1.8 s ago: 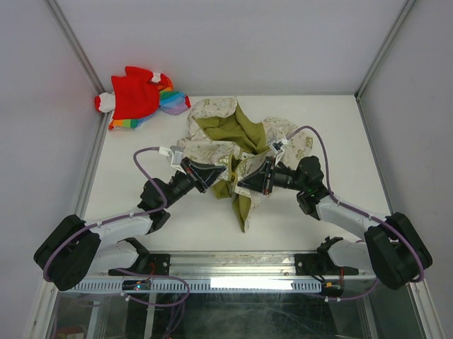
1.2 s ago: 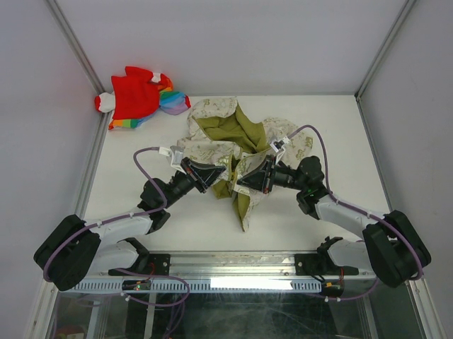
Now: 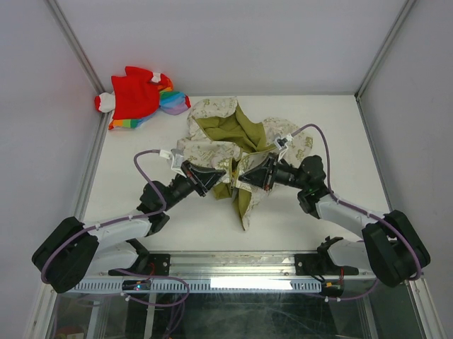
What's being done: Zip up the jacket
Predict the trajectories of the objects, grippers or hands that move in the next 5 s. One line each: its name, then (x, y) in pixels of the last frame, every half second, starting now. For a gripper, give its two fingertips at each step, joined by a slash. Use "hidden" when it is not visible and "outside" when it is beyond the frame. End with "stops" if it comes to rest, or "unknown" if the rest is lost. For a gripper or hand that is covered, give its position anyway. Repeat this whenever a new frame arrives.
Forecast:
robot's left gripper: (225, 170)/(225, 170) (226, 174)/(227, 175) (227, 176)/(230, 178) (231, 178)/(232, 178) (234, 179)/(234, 179) (235, 181)/(236, 182) (234, 185)/(234, 185) (233, 190)/(234, 190) (233, 192)/(233, 192) stops
robot's right gripper: (239, 176)/(239, 176) (240, 175)/(240, 175) (240, 177)/(240, 177) (240, 177)/(240, 177) (239, 170)/(239, 170) (240, 170)/(240, 170) (243, 167)/(245, 163) (239, 194)/(243, 174) (237, 201)/(239, 186) (236, 197)/(237, 188) (235, 195)/(236, 192)

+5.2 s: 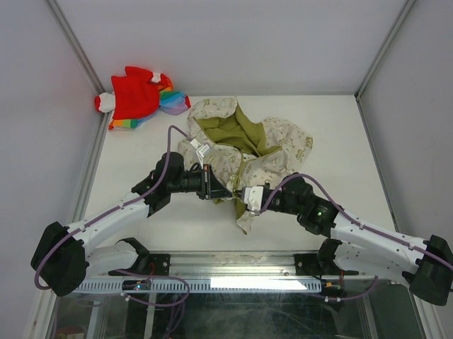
cream patterned jacket with green lining: (241, 151) (241, 151) (241, 152) (240, 154) (239, 155) (238, 155) (240, 158) (244, 165) (248, 184) stops
robot's left gripper: (232, 194)/(232, 194) (230, 197)/(230, 197) (223, 196)/(225, 196) (203, 193)/(210, 190) (200, 190)/(203, 185) (203, 185)/(203, 185) (195, 191)/(196, 191) (163, 178)/(164, 177) (145, 171)/(146, 171) (128, 171)/(150, 164) (112, 172)/(133, 166)
robot's right gripper: (235, 194)/(235, 192) (232, 188)/(232, 188) (229, 183)/(229, 183) (212, 180)/(212, 180) (207, 183)/(207, 183) (209, 180)/(209, 180) (252, 141)/(252, 141) (306, 112)/(306, 112) (352, 97)/(352, 97) (320, 133)/(343, 137) (324, 151)/(350, 154)

